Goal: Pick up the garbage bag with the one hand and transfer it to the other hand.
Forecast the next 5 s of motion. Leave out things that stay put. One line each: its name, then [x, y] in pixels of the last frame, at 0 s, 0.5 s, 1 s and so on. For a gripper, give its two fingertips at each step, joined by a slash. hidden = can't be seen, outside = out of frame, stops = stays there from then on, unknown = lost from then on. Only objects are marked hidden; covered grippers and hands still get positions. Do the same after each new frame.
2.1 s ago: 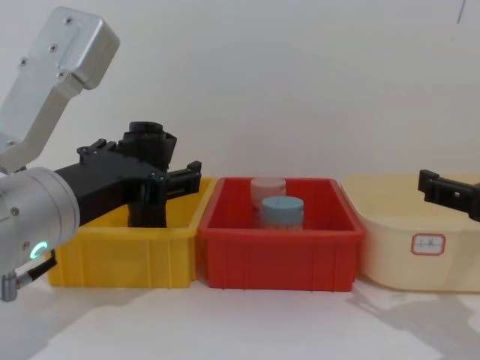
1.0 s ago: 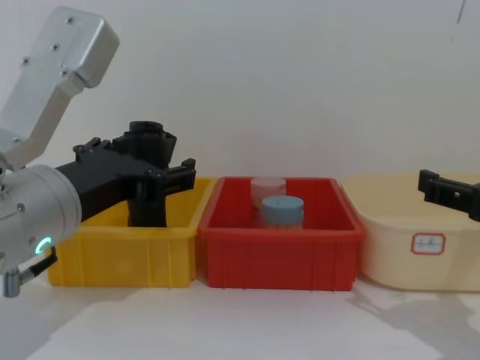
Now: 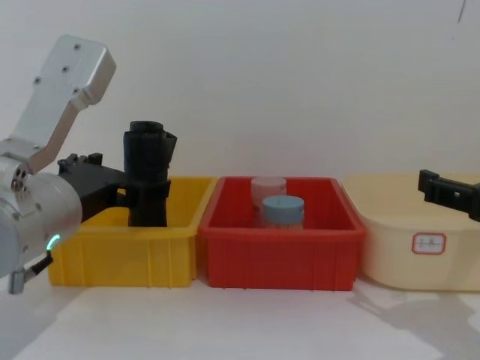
black garbage bag roll: [148, 198] [148, 198] [151, 198] [190, 167] [229, 136] [267, 105] [345, 97] [370, 96] stops
robot's left gripper: [104, 159]/[165, 179] [117, 162]/[176, 180] [140, 163]/[178, 172] [155, 140]/[185, 147] [200, 97]/[229, 105] [266, 68]/[296, 76] [344, 58]/[374, 66] [371, 57]/[402, 63] stops
robot's right gripper: [421, 175]/outside [421, 175]/outside [421, 175]/outside [421, 175]/outside [421, 175]/outside [421, 175]/outside [421, 175]/outside [421, 175]/outside [418, 172]/outside [371, 138]/[437, 126] [343, 125]/[406, 112]

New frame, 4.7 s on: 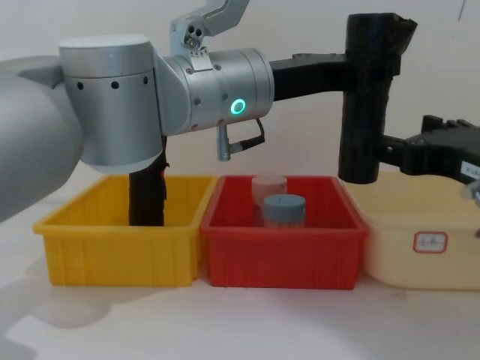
black garbage bag roll: [368, 96] [368, 96] [368, 96] [368, 96] [366, 95] [387, 93] [404, 92] hidden hidden [478, 214] [478, 214]
robot's left gripper: [369, 58]/[399, 63] [369, 58]/[399, 63] [369, 58]/[399, 63] [369, 58]/[399, 63] [369, 58]/[399, 63] [362, 57]/[407, 64] [355, 57]/[414, 65] [355, 57]/[414, 65] [355, 57]/[414, 65] [333, 53]/[391, 62] [263, 54]/[320, 62]
robot's right gripper: [357, 130]/[421, 118] [335, 123]/[397, 110] [321, 119]/[381, 108] [316, 126]/[373, 117] [323, 135]/[358, 130] [334, 132]/[362, 128] [379, 129]/[407, 126] [457, 126]/outside outside outside outside

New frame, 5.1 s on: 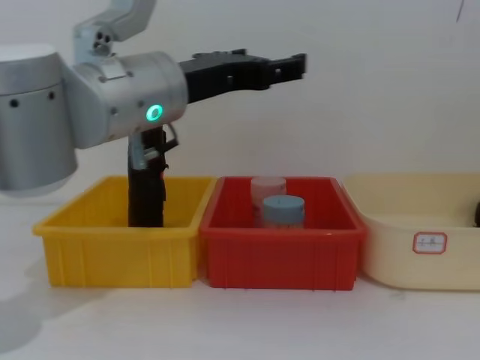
robot's left gripper: [251, 54]/[308, 62] [171, 66]/[229, 74] [109, 81]/[170, 88] [91, 86]/[152, 92] [84, 88]/[146, 93] stops
robot's right gripper: outside [438, 142]/outside [353, 148]/[401, 121] [297, 154]/[345, 130] [259, 168]/[306, 148] [252, 179]/[300, 161] [254, 187]/[301, 171] [256, 197]/[303, 181] [257, 199]/[305, 183] [253, 206]/[300, 190] [260, 209]/[297, 197]

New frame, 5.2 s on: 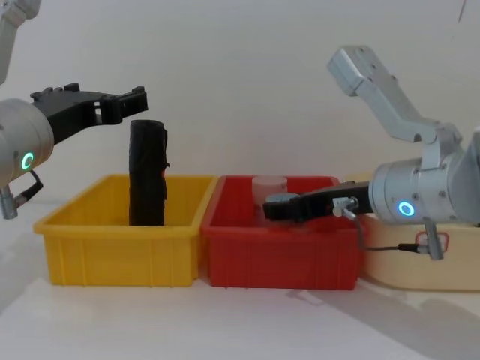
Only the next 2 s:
jar with blue lid: [284, 230] [299, 182] [357, 118] [419, 152] hidden
robot's right gripper: [265, 208]/[296, 197] [279, 157]/[311, 147] [337, 93]/[371, 80] [396, 125]/[432, 111] [427, 164]/[478, 145]

